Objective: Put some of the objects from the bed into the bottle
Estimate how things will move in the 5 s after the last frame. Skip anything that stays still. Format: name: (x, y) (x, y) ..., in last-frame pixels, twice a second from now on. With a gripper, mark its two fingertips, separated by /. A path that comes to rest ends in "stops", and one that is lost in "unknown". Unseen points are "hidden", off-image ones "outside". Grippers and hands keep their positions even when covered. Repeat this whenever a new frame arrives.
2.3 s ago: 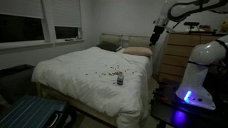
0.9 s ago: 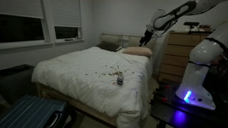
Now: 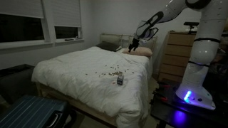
gripper: (134, 51)/(129, 52) (128, 56)/(124, 57) (127, 59)/(123, 61) (126, 63)/(123, 65) (124, 65)/(121, 68) (122, 67)/(119, 70) (122, 69)/(118, 72) (122, 71)/(118, 74) (123, 72)/(119, 75) (123, 73)/(119, 75) (121, 74)/(120, 74)

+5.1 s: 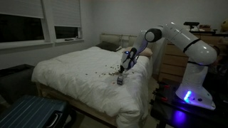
small brown pellet: (120, 73) (121, 71) (123, 67) (124, 66) (123, 67) (121, 70) (121, 72) (121, 74) (120, 75) hidden hidden
gripper: (121, 74)/(121, 74) (122, 70)/(122, 70) (123, 67)/(123, 67) (125, 65)/(125, 65) (123, 67)/(123, 67) (121, 71)/(121, 71) (121, 74)/(121, 74) (120, 76)/(120, 76) stops

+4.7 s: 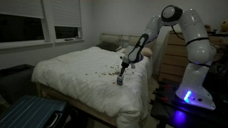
gripper: (120, 76)/(120, 76) (120, 75)/(120, 75) (120, 68)/(120, 68) (124, 59)/(124, 59) (123, 59)/(123, 59) (119, 63)/(118, 64) (120, 65)/(117, 67) (121, 68)/(118, 70) (121, 70)/(117, 73) (120, 71)/(117, 74) (120, 73)/(117, 75)

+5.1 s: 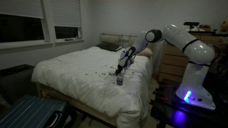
small brown pellet: (117, 74) (117, 74) (118, 73) (119, 70) (122, 68) (123, 68) (123, 70) (123, 72) (122, 74) (121, 76) hidden
gripper: (119, 73)/(117, 75) (118, 73)/(118, 74) (119, 72)/(119, 73) (119, 70)/(119, 70) (123, 68)/(123, 68) (123, 68)/(123, 68) (122, 70)/(122, 70) (123, 72)/(123, 72) (122, 74)/(122, 74) (121, 76)/(121, 76) (122, 77)/(122, 78)

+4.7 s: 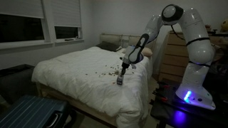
gripper: (121, 77)/(121, 77) (121, 76)/(122, 78) (121, 77)/(121, 77) (121, 75)/(121, 75) (120, 69)/(120, 69) (123, 62)/(123, 62) (126, 59)/(124, 60) (125, 60)/(121, 62) (122, 64)/(119, 66) (121, 68)/(118, 70) (120, 69)/(117, 72)

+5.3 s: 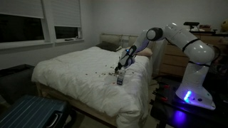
small brown pellet: (116, 73) (116, 73) (116, 73) (116, 74) (116, 73) (116, 70) (118, 66) (122, 66) (125, 68) (125, 70) (124, 71)
gripper: (119, 70)/(116, 72) (118, 71)/(115, 74) (118, 72)/(114, 74) (117, 73)/(115, 74) (116, 73)/(116, 73) (117, 70)/(117, 70) (119, 66)/(118, 66) (123, 66)/(123, 66) (125, 67)/(125, 67) (125, 70)/(125, 70) (123, 71)/(123, 71)

